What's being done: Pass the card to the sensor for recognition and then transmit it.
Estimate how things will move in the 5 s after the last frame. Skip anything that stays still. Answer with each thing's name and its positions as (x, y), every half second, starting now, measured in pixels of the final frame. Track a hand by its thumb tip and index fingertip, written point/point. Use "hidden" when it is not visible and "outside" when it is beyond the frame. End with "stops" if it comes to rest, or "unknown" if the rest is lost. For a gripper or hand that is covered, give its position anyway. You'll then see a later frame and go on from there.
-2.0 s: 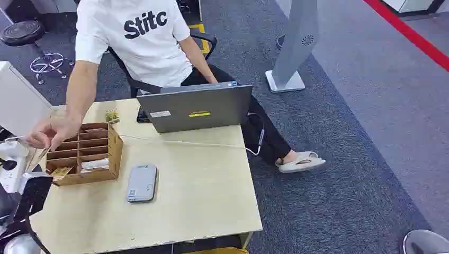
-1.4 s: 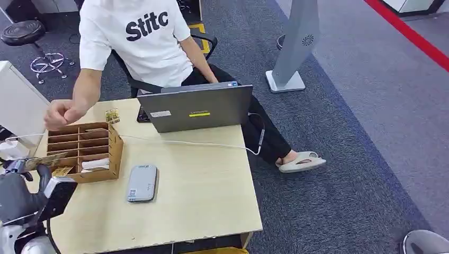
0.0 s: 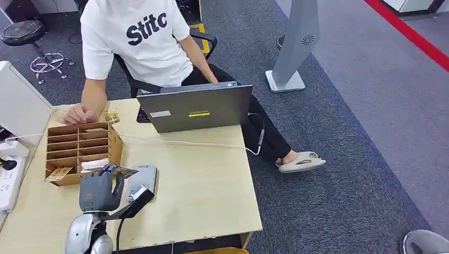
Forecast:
gold printed card: (124, 172) (128, 177) (128, 175) (91, 161) (34, 121) (34, 105) (51, 120) (69, 136) (79, 153) (59, 173) hidden
gold printed card: (126, 172) (130, 177) (130, 175) (95, 162) (100, 158) (100, 158) (94, 162) (87, 165) (78, 169) (58, 175) hidden
robot hand: (120, 174)/(115, 167) (126, 180)/(123, 173) (126, 179)/(123, 171) (84, 160)/(79, 152) (25, 126)/(25, 118) (14, 124)/(2, 98) (20, 148)/(9, 121) (27, 172)/(15, 145) (28, 190)/(17, 164) (9, 182)/(0, 164) (81, 185)/(74, 142)
human hand: (83, 118)/(83, 122) (83, 117)/(83, 121) (81, 115)/(82, 121) (80, 114)/(81, 121) (27, 108)/(31, 128) (22, 100)/(12, 109) (47, 124)/(40, 134) (71, 147)/(68, 158) (93, 156)/(92, 167) (107, 103)/(99, 110) (126, 115)/(119, 126)

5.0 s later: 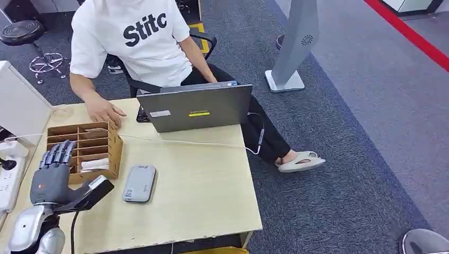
gold printed card: hidden hidden hidden hidden hidden (55, 180) (42, 160) (29, 140) (22, 118) (39, 106) (79, 108)
robot hand: (81, 185)/(74, 142) (87, 187)/(82, 144) (85, 187)/(80, 144) (86, 186)/(81, 153) (88, 185)/(84, 164) (90, 184)/(87, 175) (64, 163)/(60, 153) (38, 141)/(34, 132) (20, 122)/(11, 115) (17, 125)/(0, 122) (23, 157)/(0, 152)
human hand: (126, 115)/(119, 126) (106, 110)/(102, 116) (98, 114)/(94, 118) (98, 117)/(94, 121) (99, 121)/(96, 125) (101, 125)/(98, 129) (66, 120)/(72, 136) (32, 115)/(47, 144) (8, 110)/(28, 140) (23, 107)/(37, 129) (69, 110)/(78, 128)

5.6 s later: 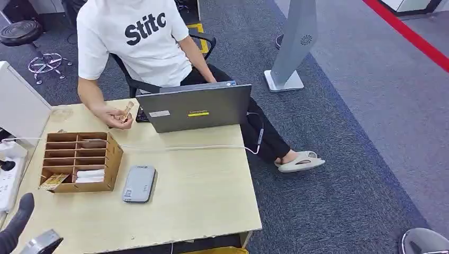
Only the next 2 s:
gold printed card: (127, 111) (99, 138) (71, 165) (55, 181) (56, 180)
human hand: (124, 114)/(128, 126) (110, 136)/(114, 148) (95, 159)/(101, 170) (92, 156)/(98, 164) (105, 114)/(110, 117)

